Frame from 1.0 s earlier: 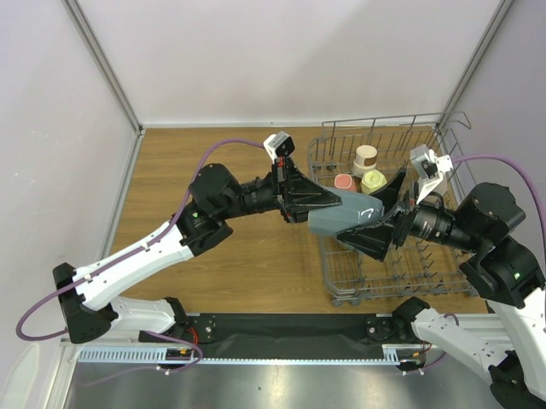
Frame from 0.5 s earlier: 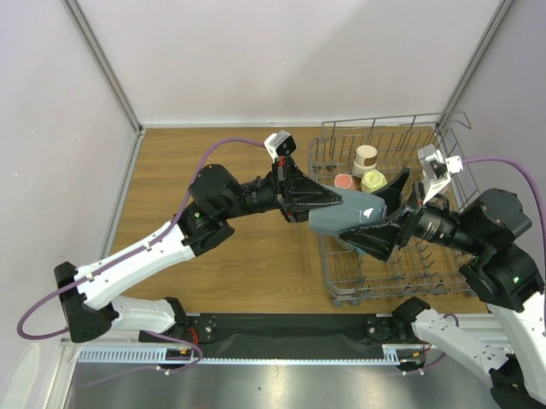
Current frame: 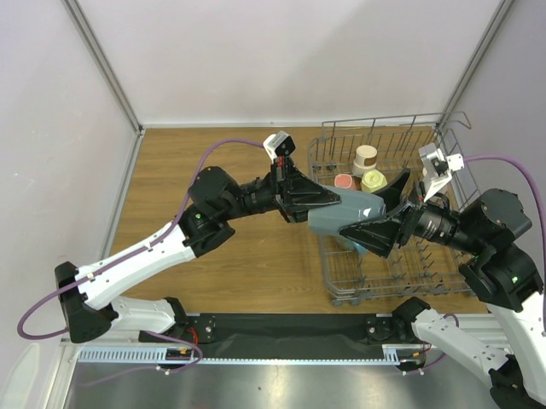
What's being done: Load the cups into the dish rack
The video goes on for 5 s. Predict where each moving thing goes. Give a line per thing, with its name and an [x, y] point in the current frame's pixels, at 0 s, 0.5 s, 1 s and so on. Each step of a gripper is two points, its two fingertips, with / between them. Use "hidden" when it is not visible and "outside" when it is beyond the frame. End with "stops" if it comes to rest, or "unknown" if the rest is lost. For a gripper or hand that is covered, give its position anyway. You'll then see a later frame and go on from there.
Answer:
grey-blue mug: [346, 213] [342, 220] [360, 225] [402, 213] [427, 227] [432, 243] [427, 253] stops
robot's left gripper: [343, 201]/[342, 199] [335, 219]/[326, 194] [290, 225]/[299, 207] [274, 214]/[299, 207] [238, 209]/[267, 216] [225, 201]/[253, 213] [225, 201]/[253, 215] [224, 201]/[253, 214] [225, 202]/[253, 214] [228, 202]/[256, 215] [229, 203]/[257, 215]
robot's right gripper: [339, 226]/[344, 204] [334, 228]/[342, 212] [355, 226]/[377, 226] [388, 208]/[419, 223] [443, 212]/[463, 237] [426, 230]/[445, 255] [422, 238]/[441, 262] [417, 242]/[436, 265] [417, 245]/[435, 267] [418, 235]/[440, 260] [424, 221]/[448, 247]

